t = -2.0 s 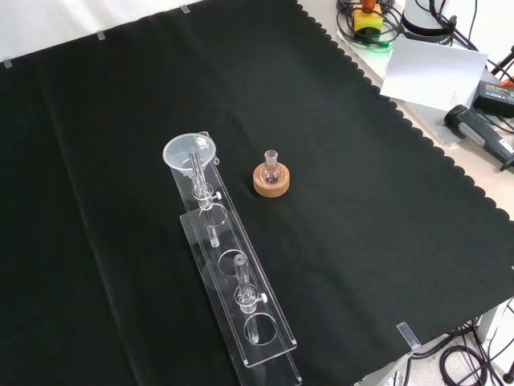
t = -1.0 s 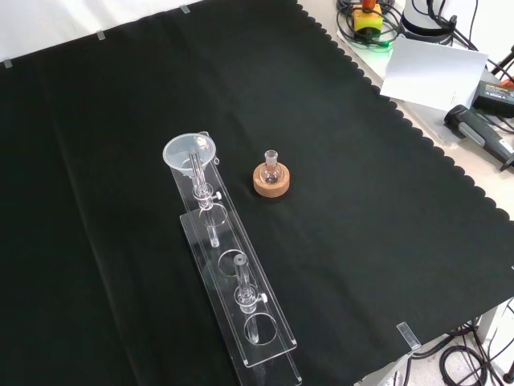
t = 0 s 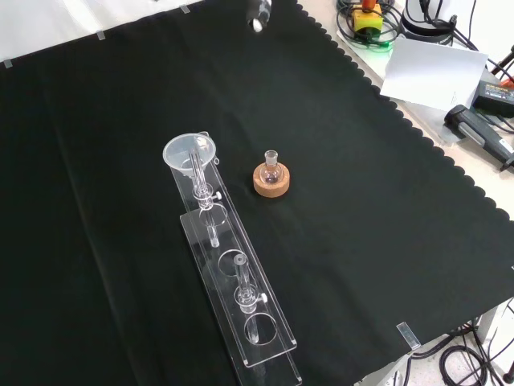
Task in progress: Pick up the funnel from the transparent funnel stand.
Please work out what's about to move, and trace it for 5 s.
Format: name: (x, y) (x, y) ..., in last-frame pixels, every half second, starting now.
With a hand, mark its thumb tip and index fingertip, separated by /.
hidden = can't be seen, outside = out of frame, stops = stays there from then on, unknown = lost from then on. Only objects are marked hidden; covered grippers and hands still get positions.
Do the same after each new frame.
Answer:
white five-fingered robot hand: (256, 30)/(165, 0) (259, 58)/(165, 34) (262, 85)/(165, 67) (261, 109)/(162, 96) (246, 117)/(148, 103) (242, 125)/(145, 111) (242, 142)/(147, 129) (241, 155)/(149, 144) (238, 165)/(147, 153) (231, 169)/(141, 157) (222, 168)/(133, 155)

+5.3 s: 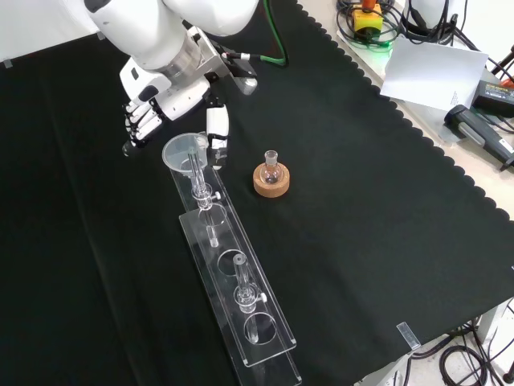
white five-fingered robot hand: (217, 167)/(128, 154) (216, 166)/(131, 154) (217, 163)/(136, 153) (220, 161)/(139, 152) (226, 160)/(141, 152) (236, 161)/(145, 154) (242, 162)/(146, 156) (239, 164)/(144, 154) (236, 165)/(141, 152) (233, 167)/(139, 151) (228, 169)/(143, 154)

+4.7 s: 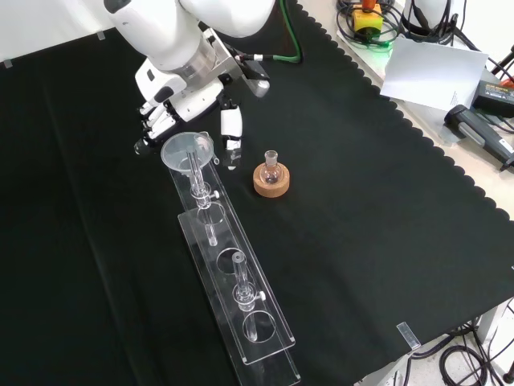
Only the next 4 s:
translucent plastic funnel: (187, 154) (187, 154) (187, 154) (186, 154) (185, 153) (183, 150) (177, 138) (172, 128) (169, 118)
white five-fingered robot hand: (231, 168)/(139, 152) (226, 170)/(145, 156) (222, 171)/(145, 157) (217, 169)/(149, 157) (214, 168)/(149, 155) (212, 164)/(147, 151) (206, 150)/(141, 135) (200, 142)/(133, 123) (198, 133)/(130, 114)

